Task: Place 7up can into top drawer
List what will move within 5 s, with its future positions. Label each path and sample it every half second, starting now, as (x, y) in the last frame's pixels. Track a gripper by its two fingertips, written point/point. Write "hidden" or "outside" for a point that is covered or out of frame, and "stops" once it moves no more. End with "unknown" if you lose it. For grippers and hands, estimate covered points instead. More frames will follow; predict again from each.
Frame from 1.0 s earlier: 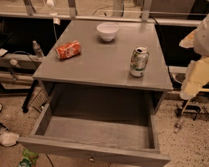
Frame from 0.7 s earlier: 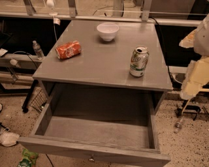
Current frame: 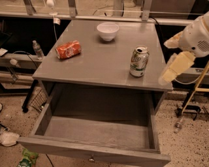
white and green 7up can: (139, 62) (139, 62) (139, 62) (139, 62) (139, 62) (139, 62) (140, 63) (141, 64) (133, 75) (128, 79) (114, 93)
robot gripper: (162, 82)/(165, 44) (144, 71)/(152, 38) (135, 65)/(146, 35) (132, 64)/(144, 35) (133, 64)/(144, 38) (136, 64)/(144, 42) (137, 65)/(143, 45) (139, 66)/(141, 48) (133, 78)/(131, 57) (128, 83)/(126, 62) (112, 97)/(110, 78)

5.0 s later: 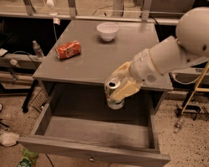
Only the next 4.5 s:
white and green 7up can: (114, 93) (101, 113) (98, 121) (96, 121) (95, 122) (94, 122) stops
robot gripper: (112, 97)/(110, 78) (97, 118)/(99, 99) (94, 125)/(96, 108) (93, 126)/(96, 109) (92, 126)/(95, 110) (91, 126)/(94, 110) (91, 126)/(94, 109) (91, 126)/(94, 108) (93, 138)/(100, 99) (94, 137)/(101, 98)

